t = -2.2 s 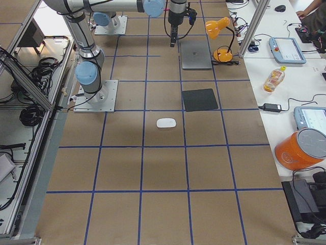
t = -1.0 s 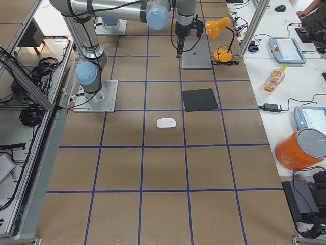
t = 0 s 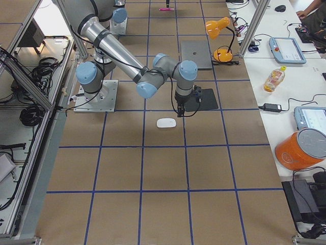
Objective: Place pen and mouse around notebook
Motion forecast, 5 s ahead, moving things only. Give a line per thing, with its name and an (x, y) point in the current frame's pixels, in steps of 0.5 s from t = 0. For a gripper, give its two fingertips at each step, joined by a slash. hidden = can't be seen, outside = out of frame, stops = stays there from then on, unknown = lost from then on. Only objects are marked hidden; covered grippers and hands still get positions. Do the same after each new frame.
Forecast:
pink pen: (167, 9) (167, 9) (167, 11) (169, 17) (171, 22) (166, 37) (160, 52) (161, 54) stops
right gripper: (180, 117)/(180, 114) (178, 123)/(178, 120) (176, 128)/(176, 123) (174, 129)/(174, 124) (172, 130)/(172, 125) (174, 130)/(173, 124) (176, 128)/(174, 123) (182, 123)/(180, 119) (186, 120)/(183, 116) (184, 124)/(181, 119) (181, 127)/(178, 122)
left gripper: (168, 9)/(168, 7) (168, 10)/(168, 8) (169, 12)/(169, 10) (171, 17)/(170, 15) (174, 22)/(172, 20) (167, 36)/(167, 35) (160, 49)/(162, 49) (160, 51)/(163, 51) (162, 50)/(165, 50) (165, 33)/(168, 33) (168, 16)/(171, 16)

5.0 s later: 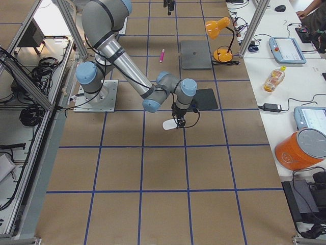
white computer mouse: (172, 124) (172, 124) (173, 123) (182, 114) (192, 105) (202, 96) stops
right gripper: (181, 127)/(178, 122) (181, 127)/(178, 122) (181, 126)/(178, 121) (190, 117)/(188, 112) (200, 108)/(197, 103) (209, 99)/(207, 94) (208, 100)/(207, 95) (205, 95)/(204, 90) (199, 86)/(198, 83) (179, 70)/(179, 67) (160, 54)/(160, 51)

